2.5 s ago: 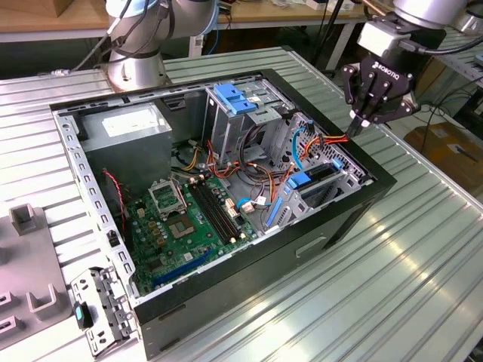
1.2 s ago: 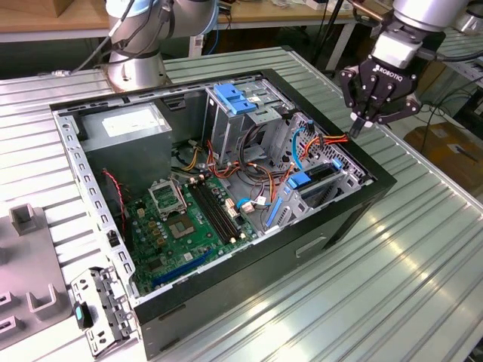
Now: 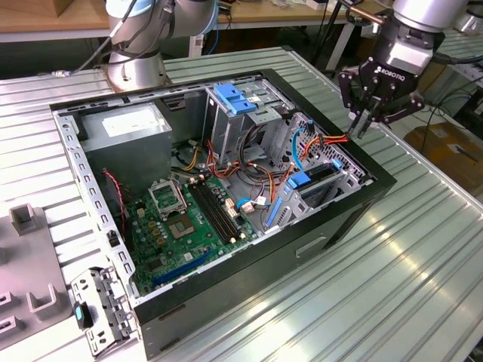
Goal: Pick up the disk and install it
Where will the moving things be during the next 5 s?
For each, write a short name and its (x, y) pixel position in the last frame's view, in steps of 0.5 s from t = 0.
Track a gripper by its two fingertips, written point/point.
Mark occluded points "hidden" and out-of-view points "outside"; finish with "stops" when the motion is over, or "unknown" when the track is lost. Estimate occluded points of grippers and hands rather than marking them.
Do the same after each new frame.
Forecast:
gripper: (352, 129)/(360, 132) (348, 128)/(364, 133) (347, 128)/(362, 133) (344, 129)/(360, 133) (343, 131)/(358, 135) (342, 133)/(356, 135) (350, 129)/(353, 130) (348, 130)/(352, 130) stops

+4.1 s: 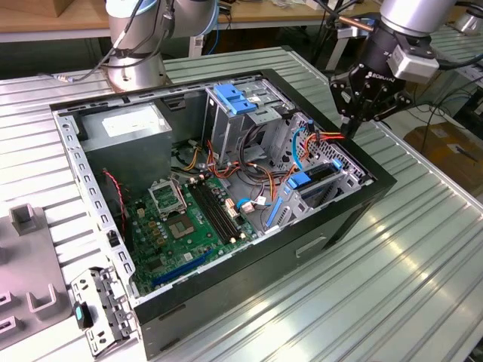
gripper: (345, 131)/(349, 132) (345, 131)/(349, 132) (345, 132)/(349, 133) (342, 133)/(346, 134) (341, 134)/(344, 135) (340, 134)/(344, 135) (340, 134)/(344, 136) (340, 135)/(343, 136) (338, 135)/(341, 137) (335, 137)/(338, 139) (334, 137)/(338, 139)

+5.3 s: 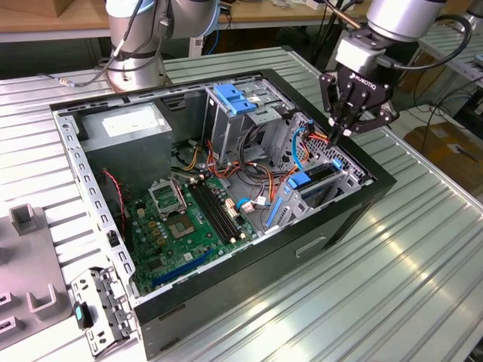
multicoloured SATA power cable: (315, 139) (315, 141) (315, 144) (314, 146) (314, 148) (313, 149) stops
gripper: (334, 137)/(337, 140) (333, 138)/(336, 141) (330, 142)/(333, 144) (335, 149)/(338, 152) (331, 152)/(334, 154) (329, 154)/(332, 157) (328, 154)/(331, 157) stops

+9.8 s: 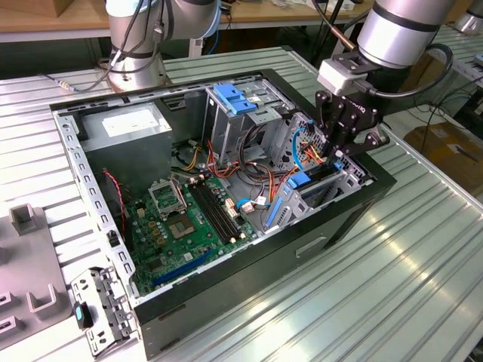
gripper: (327, 154)/(332, 160) (330, 156)/(330, 156) (326, 158)/(327, 158) (326, 158)/(326, 158) (331, 149)/(331, 149) (337, 136)/(337, 136) (332, 127)/(332, 127) (325, 122)/(325, 122) (319, 120)/(320, 120) (313, 116)/(313, 117) (312, 114)/(312, 115)

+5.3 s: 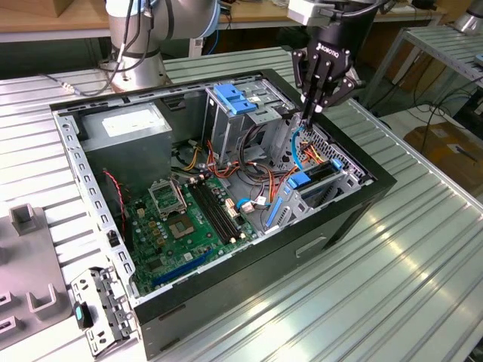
gripper: (307, 117)/(313, 121) (308, 120)/(314, 124) (311, 123)/(317, 127) (311, 125)/(317, 129) (313, 127)/(316, 128) (317, 129)/(317, 129) (319, 131)/(322, 133) (319, 134)/(324, 136) (318, 135)/(325, 138) (321, 137)/(324, 139) (318, 140)/(321, 141)

